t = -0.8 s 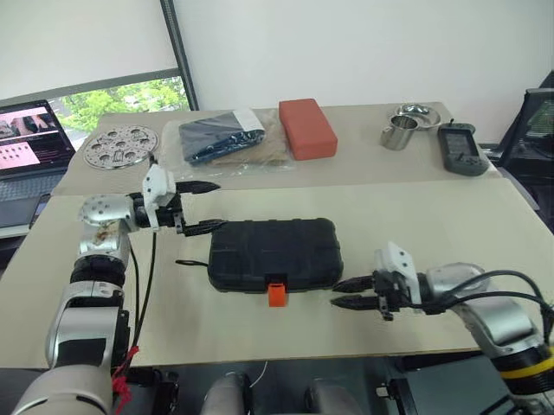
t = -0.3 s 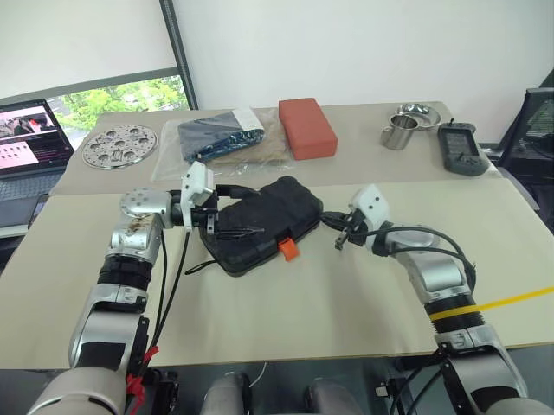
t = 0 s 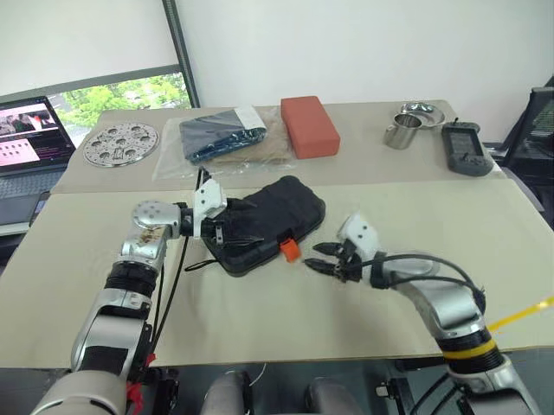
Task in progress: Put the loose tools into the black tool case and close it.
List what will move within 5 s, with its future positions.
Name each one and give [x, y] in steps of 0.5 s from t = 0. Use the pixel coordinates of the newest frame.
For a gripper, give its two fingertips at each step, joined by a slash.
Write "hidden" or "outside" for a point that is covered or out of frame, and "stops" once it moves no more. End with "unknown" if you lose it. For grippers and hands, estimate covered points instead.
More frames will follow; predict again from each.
black tool case with orange latch: [263, 225] [266, 226] [266, 226] [266, 226] [266, 226] [266, 226] [266, 226] [262, 225] [253, 223] stops
left gripper: [258, 206]/[265, 239] [260, 206]/[267, 239] [261, 205]/[268, 238] [261, 205]/[268, 238] [262, 204]/[269, 237] [263, 204]/[270, 237] [262, 205]/[270, 238] [260, 204]/[268, 237] [263, 211]/[269, 243] [254, 218]/[265, 236] [209, 253]/[226, 278]
right gripper: [313, 247]/[303, 261] [305, 246]/[284, 262] [300, 247]/[286, 258] [298, 246]/[286, 253] [296, 239]/[284, 249] [296, 242]/[290, 249] [293, 247]/[292, 250] [288, 245]/[287, 248] [281, 239]/[280, 243] [304, 240]/[302, 243] [356, 241]/[341, 260]

